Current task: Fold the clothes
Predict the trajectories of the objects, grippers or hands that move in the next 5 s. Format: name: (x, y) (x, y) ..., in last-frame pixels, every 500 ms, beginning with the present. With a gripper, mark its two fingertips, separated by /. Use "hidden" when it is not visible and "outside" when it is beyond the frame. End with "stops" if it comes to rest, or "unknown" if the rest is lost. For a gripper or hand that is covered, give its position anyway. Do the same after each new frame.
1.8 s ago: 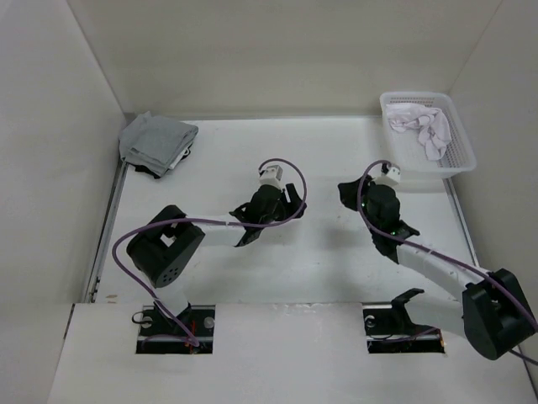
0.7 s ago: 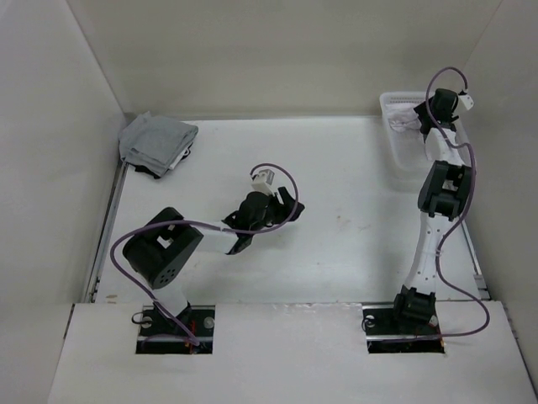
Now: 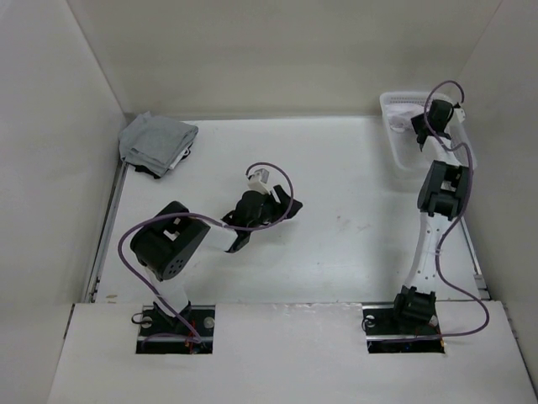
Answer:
white tank top: (423, 128) (421, 104) (358, 180) (303, 187) (295, 185) (292, 186) (290, 188) (287, 190) stops
robot's left gripper: (289, 206)/(301, 204) (286, 197)/(299, 195) (248, 174)/(261, 170) (225, 187)/(238, 179) (265, 229)/(270, 228) (284, 246)/(293, 243) (295, 245)/(298, 244) (259, 218)/(261, 216) (228, 233)/(230, 232) stops
robot's right gripper: (416, 119)/(416, 119) (452, 41)/(452, 41) (399, 76)/(399, 76) (283, 102)/(283, 103) (320, 121)/(320, 121) (333, 177)/(336, 179) (337, 187)/(340, 189) (330, 219)/(337, 223) (336, 232)/(343, 235) (332, 234)/(336, 235) (331, 236)/(336, 239)

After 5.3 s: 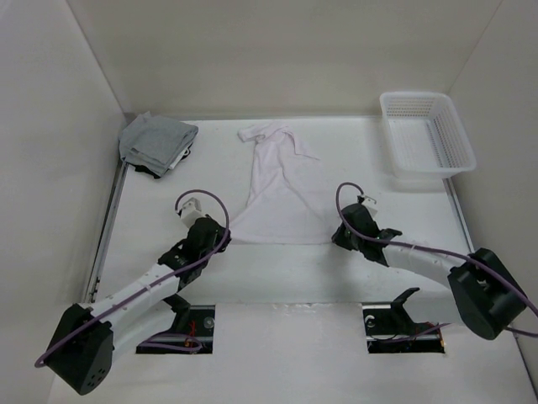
white tank top: (284, 192) (279, 165) (275, 131) (271, 89) (270, 89) (271, 151) (272, 203) (272, 188) (272, 173) stops
robot's left gripper: (226, 230)/(228, 229) (184, 133)/(185, 132) (166, 77)/(168, 76) (195, 89)/(197, 87) (166, 56)/(168, 55) (201, 207)/(203, 206) (207, 225)/(209, 224) (209, 130)/(218, 123) (213, 184)/(223, 178) (210, 211)/(218, 202) (216, 205)/(217, 203)
robot's right gripper: (333, 236)/(333, 236) (382, 130)/(382, 130) (414, 59)/(414, 59) (345, 73)/(345, 73) (368, 39)/(368, 39) (334, 212)/(334, 212) (331, 228)/(331, 228) (323, 120)/(325, 121) (326, 172)/(326, 172) (327, 211)/(332, 214) (323, 205)/(328, 209)

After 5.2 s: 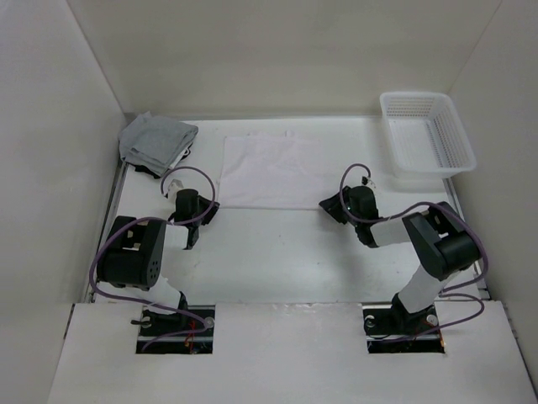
white tank top: (272, 172) (272, 177) (279, 225) (272, 230) (271, 226) (272, 226) (274, 228) (274, 229) (288, 227) (303, 224) (294, 227)
robot's left gripper: (217, 205)/(218, 203) (217, 201)/(218, 200) (198, 175)/(199, 174) (215, 181)/(216, 179) (211, 175)/(212, 173) (211, 224)/(212, 223) (200, 239)/(205, 234) (214, 221)/(219, 217) (240, 213)/(245, 210) (238, 202)/(243, 198) (222, 203)/(227, 199)
robot's right gripper: (321, 203)/(324, 205) (325, 204)/(325, 204) (360, 183)/(360, 183) (330, 187)/(330, 187) (335, 186)/(335, 186) (333, 225)/(333, 225) (330, 237)/(337, 241) (321, 228)/(321, 228) (340, 209)/(340, 209) (300, 202)/(300, 202) (265, 226)/(269, 226)

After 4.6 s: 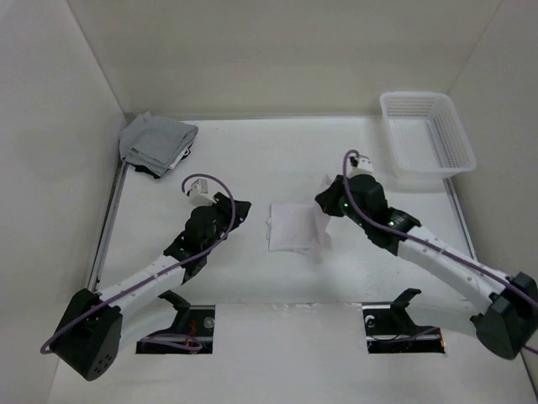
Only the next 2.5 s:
robot's left gripper: (243, 206)/(248, 202) (222, 202)/(227, 198) (243, 211)/(251, 206) (229, 216)/(243, 210) (232, 208)/(246, 203) (235, 209)/(248, 205)
robot's right gripper: (317, 197)/(317, 197) (264, 230)/(271, 229) (304, 223)/(304, 223) (357, 197)/(367, 203) (356, 203)/(367, 210) (358, 203)/(365, 207)

